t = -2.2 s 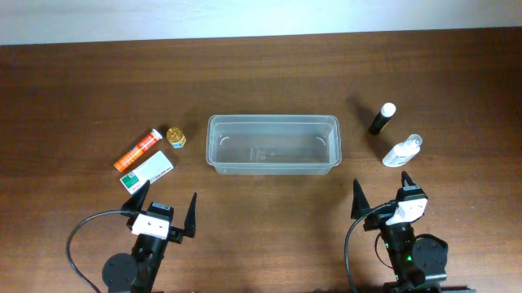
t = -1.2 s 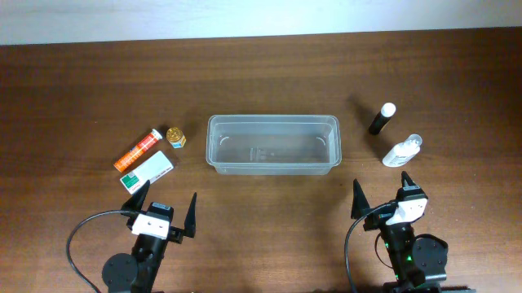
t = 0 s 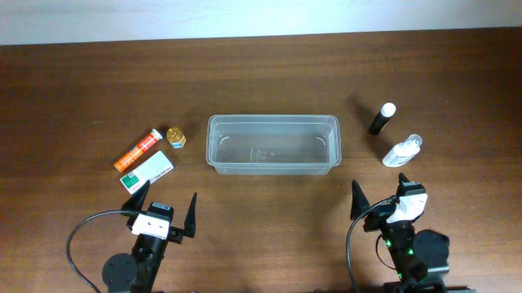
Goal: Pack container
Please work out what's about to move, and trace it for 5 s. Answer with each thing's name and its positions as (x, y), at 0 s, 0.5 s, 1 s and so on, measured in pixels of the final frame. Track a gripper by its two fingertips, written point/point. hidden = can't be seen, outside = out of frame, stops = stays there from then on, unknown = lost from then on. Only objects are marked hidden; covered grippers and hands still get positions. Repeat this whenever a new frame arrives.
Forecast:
white bottle with clear cap: (402, 151) (402, 151) (402, 151) (402, 151) (402, 151) (402, 151) (402, 151) (407, 155) (411, 159) stops
robot's right gripper: (355, 181)/(395, 176) (363, 137)/(407, 135) (364, 116)/(405, 119) (405, 121)/(441, 147) (407, 119)/(435, 150) (396, 130)/(420, 156) (395, 138)/(415, 160) (393, 150)/(410, 168) (407, 155)/(419, 166) (411, 158)/(420, 165) (405, 156)/(413, 161)

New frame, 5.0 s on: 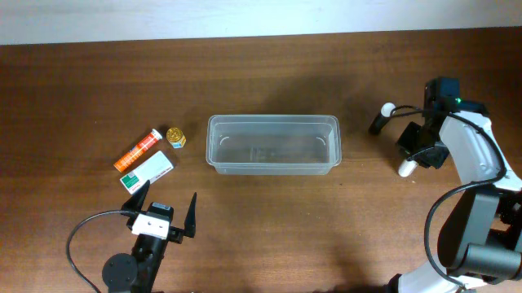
white bottle with clear cap: (414, 160) (409, 144) (391, 120) (335, 121) (331, 128) (327, 135) stops
robot's right gripper: (406, 156)/(414, 161) (407, 137)/(415, 142) (375, 118)/(385, 119) (324, 125)/(333, 124) (318, 138)/(327, 137) (321, 138)/(330, 137) (318, 138)/(328, 137) (314, 138)/(333, 136) (326, 96)/(355, 97) (377, 95)/(404, 106) (372, 109)/(395, 118)

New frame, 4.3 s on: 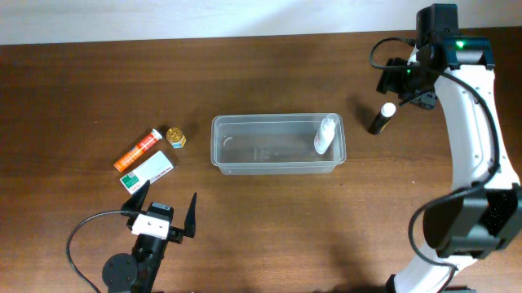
dark bottle with white cap: (382, 119) (382, 119) (382, 119) (383, 120) (390, 112) (353, 99) (315, 100) (306, 140) (312, 149) stops
robot's right gripper: (380, 88)/(409, 98) (371, 108)/(396, 119) (375, 115)/(388, 120) (379, 118)/(384, 120) (386, 109)/(392, 110) (361, 79)/(367, 80) (304, 97)/(310, 96) (301, 142)/(306, 140) (308, 146)/(313, 145) (308, 151)/(314, 150) (309, 154)/(315, 154)

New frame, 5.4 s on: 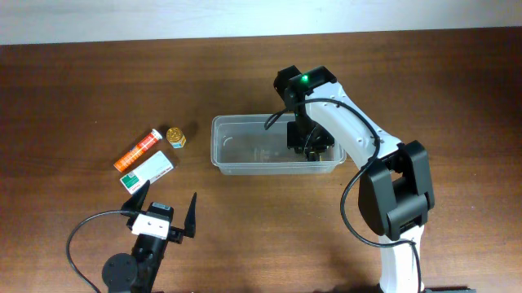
robot's left gripper: (151, 182)/(194, 194) (151, 182)/(194, 194) (151, 182)/(194, 194) (151, 182)/(194, 194) (151, 182)/(194, 194) (145, 182)/(188, 192) (136, 183)/(181, 189) (126, 155)/(174, 164) (142, 124)/(180, 131) (129, 141)/(168, 145) (133, 162)/(169, 171)
robot's right gripper: (308, 154)/(316, 154) (307, 155)/(318, 155) (309, 154)/(320, 154) (308, 114)/(326, 113) (390, 73)/(435, 89) (472, 82)/(513, 110) (481, 84)/(520, 114) stops

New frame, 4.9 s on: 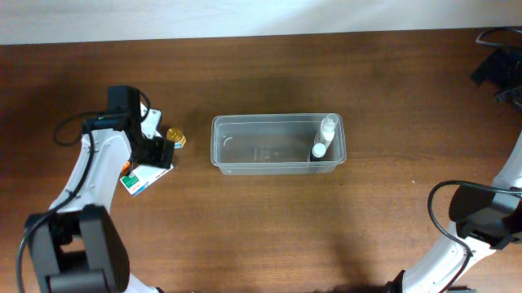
white and green medicine box: (147, 173) (147, 173) (147, 173) (147, 173) (147, 173) (149, 174) (154, 177) (157, 176) (163, 161) (190, 126) (244, 119)
robot's left gripper: (129, 153)/(167, 159) (137, 163)/(169, 178) (140, 164)/(168, 184) (140, 163)/(166, 185) (142, 163)/(166, 183) (152, 167)/(170, 182) (156, 167)/(171, 173) (157, 168)/(171, 171) (159, 157)/(173, 159) (182, 99)/(196, 105) (251, 104)/(258, 119)

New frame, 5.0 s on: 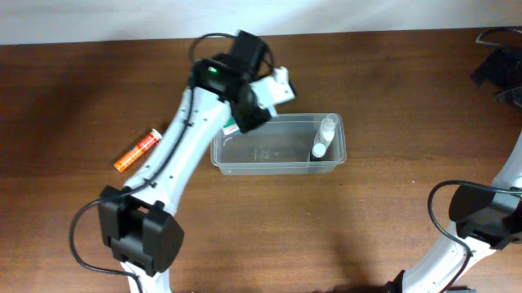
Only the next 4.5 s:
white and green medicine box: (247, 119) (264, 128) (278, 135) stops
robot's left gripper: (255, 106)/(262, 121) (273, 118)/(277, 133) (289, 126)/(289, 141) (289, 131)/(288, 147) (285, 125)/(286, 143) (286, 91)/(293, 110) (209, 70)/(232, 85) (160, 93)/(195, 102) (164, 119)/(198, 125) (171, 128)/(193, 132)

